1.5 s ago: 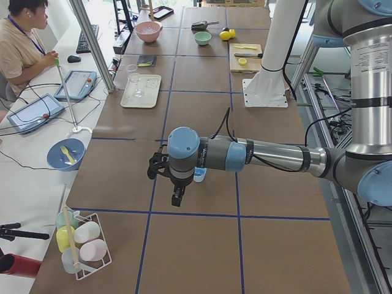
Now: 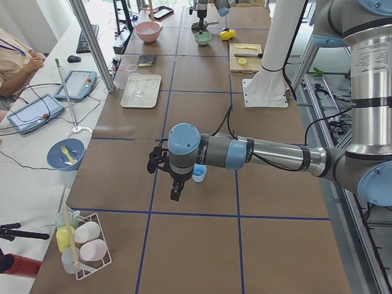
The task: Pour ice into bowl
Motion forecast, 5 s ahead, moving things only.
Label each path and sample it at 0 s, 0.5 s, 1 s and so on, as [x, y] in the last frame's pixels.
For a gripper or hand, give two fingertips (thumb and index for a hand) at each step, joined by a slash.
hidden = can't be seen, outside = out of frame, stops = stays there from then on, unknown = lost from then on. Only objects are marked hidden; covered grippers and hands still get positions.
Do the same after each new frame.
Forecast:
green bowl: [203, 38] [203, 38] [203, 38] [201, 42] [197, 50] [194, 60] [194, 75] [194, 90] [193, 97] stops
robot's left gripper: [177, 196]/[184, 175] [177, 195]/[184, 174] [178, 195]/[184, 174] [175, 193]/[183, 172] [168, 185]/[179, 165] [165, 173]/[178, 156] [166, 173]/[176, 155] [179, 173]/[186, 155] [184, 173]/[191, 155] [187, 174]/[193, 156] [193, 176]/[197, 158]
robot's right gripper: [201, 33]/[201, 29] [201, 38]/[202, 34] [203, 37]/[203, 37] [203, 34]/[203, 34] [199, 42]/[199, 42] [197, 61]/[198, 61] [202, 79]/[202, 79] [198, 92]/[199, 92] [198, 96]/[198, 96] [195, 95]/[198, 93] [186, 79]/[193, 77]

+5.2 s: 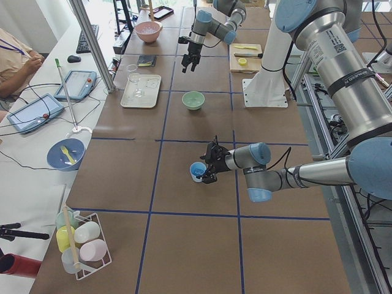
light blue cup: [198, 172] [198, 172] [198, 172] [198, 172] [198, 172] [197, 172] [196, 173] [196, 173] [195, 173] [194, 154] [193, 135]
human hand on the left: [37, 57]/[42, 59] [33, 55]/[39, 58] [31, 53]/[37, 57] [31, 53]/[36, 57] [30, 53]/[36, 57] [30, 52]/[36, 57] [29, 52]/[36, 56] [28, 51]/[34, 55] [27, 51]/[33, 55] [17, 44]/[22, 46] [8, 37]/[11, 37]
robot's left gripper: [197, 177]/[201, 159] [204, 179]/[206, 161] [208, 177]/[209, 161] [206, 182]/[206, 166] [203, 184]/[203, 168] [201, 185]/[201, 169] [196, 182]/[196, 166] [194, 182]/[193, 166] [192, 181]/[191, 166] [189, 182]/[189, 171] [186, 153]/[189, 145]

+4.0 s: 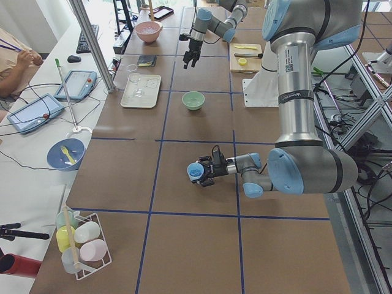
light blue cup: [195, 173] [194, 154] [193, 135] [193, 118] [194, 109] [195, 100] [193, 99] [191, 98] [190, 98] [190, 102] [190, 110]
human hand on the left: [27, 51]/[33, 55] [17, 44]/[22, 46] [7, 37]/[11, 37] [0, 32]/[3, 31] outside outside outside outside [28, 51]/[33, 54] [31, 54]/[37, 56] [34, 56]/[39, 58]
robot's left gripper: [192, 181]/[191, 166] [189, 182]/[189, 171] [186, 153]/[189, 144] [186, 116]/[190, 114] [190, 105]/[195, 106] [190, 97]/[195, 103] [187, 94]/[190, 104] [184, 92]/[187, 103] [184, 92]/[187, 103] [183, 93]/[187, 102] [185, 111]/[190, 113]

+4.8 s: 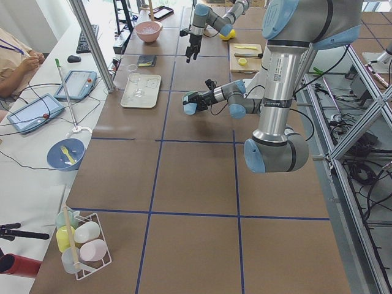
light blue cup: [190, 105] [190, 120] [191, 135] [190, 146] [189, 156] [188, 166] [189, 168] stops
robot's left gripper: [184, 105]/[189, 110] [187, 123]/[191, 120] [189, 142]/[190, 134] [185, 160]/[186, 150] [184, 170]/[185, 159] [184, 173]/[184, 163] [185, 178]/[185, 165] [192, 179]/[194, 165] [204, 179]/[209, 165] [210, 185]/[218, 172] [203, 185]/[213, 171]
robot's right gripper: [188, 62]/[194, 59] [188, 62]/[194, 59] [187, 62]/[193, 59] [188, 63]/[194, 60] [189, 64]/[195, 61] [190, 64]/[196, 62] [190, 64]/[196, 62] [191, 66]/[197, 63] [193, 68]/[199, 66] [193, 73]/[199, 70] [190, 87]/[196, 83]

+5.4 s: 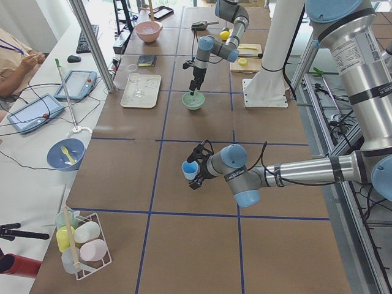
green bowl: [193, 100] [193, 92] [193, 84] [194, 76] [197, 60] [201, 44] stops
robot's left gripper: [192, 184]/[202, 169] [185, 183]/[195, 167] [178, 192]/[186, 173] [162, 198]/[166, 177] [171, 198]/[173, 177] [172, 198]/[175, 178] [172, 198]/[175, 177] [171, 197]/[175, 176] [171, 196]/[175, 176] [172, 198]/[175, 177] [175, 203]/[179, 182]
robot's right gripper: [192, 94]/[198, 89] [197, 97]/[198, 96] [197, 93]/[197, 93] [197, 73]/[197, 73] [200, 50]/[201, 50] [202, 42]/[202, 42] [200, 38]/[200, 38] [200, 40]/[200, 39] [201, 42]/[201, 40] [198, 35]/[199, 32] [195, 21]/[197, 20]

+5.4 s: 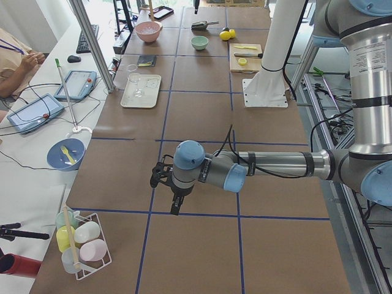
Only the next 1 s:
robot's left gripper: [175, 210]/[182, 190] [177, 210]/[184, 190] [178, 203]/[185, 182]
robot's right gripper: [196, 14]/[197, 11] [199, 2]/outside outside

